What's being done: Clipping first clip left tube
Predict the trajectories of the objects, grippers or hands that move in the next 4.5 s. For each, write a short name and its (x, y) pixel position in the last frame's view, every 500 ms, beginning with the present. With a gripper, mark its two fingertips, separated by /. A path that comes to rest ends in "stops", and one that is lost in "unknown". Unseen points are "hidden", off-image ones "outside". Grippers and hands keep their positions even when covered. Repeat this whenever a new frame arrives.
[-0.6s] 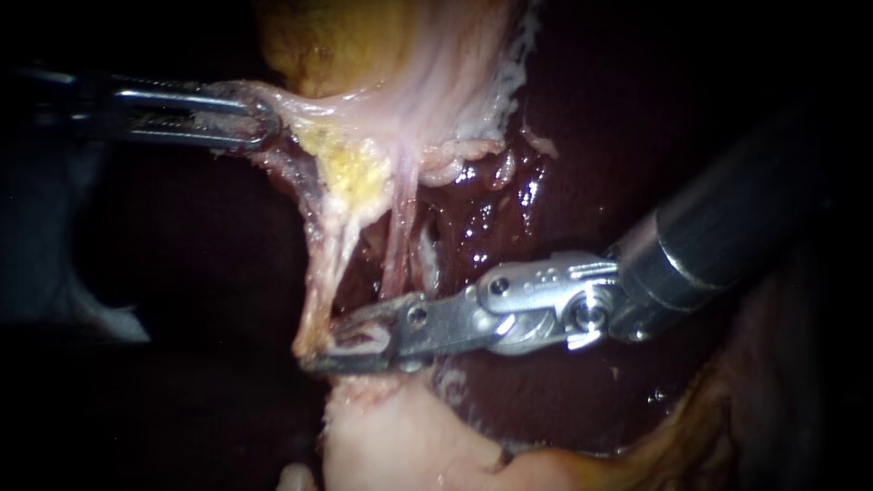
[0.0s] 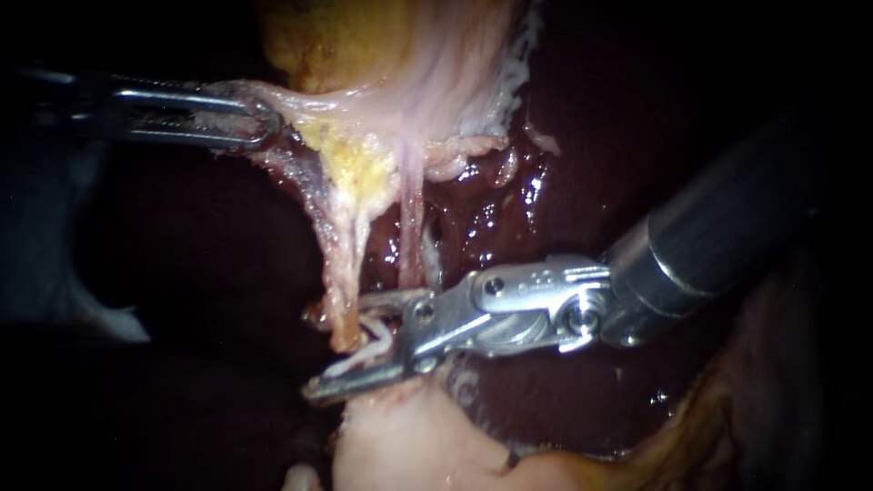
white surgical clip: (355, 349) (373, 345) (392, 337) (407, 317) (390, 325) (358, 349) (342, 385) (339, 402) (334, 394) (329, 382)
pale yellowish tissue tube: (342, 293) (348, 293) (354, 293) (354, 291) (352, 291) (344, 296) (340, 308) (338, 316) stops
right gripper: (306, 394)/(307, 314) (325, 391)/(329, 311) (346, 384)/(350, 306) (364, 364)/(362, 292) (346, 371)/(346, 297) (312, 398)/(309, 322) (295, 439)/(286, 360) (291, 453)/(284, 383) (282, 429)/(280, 385) (274, 398)/(276, 381)

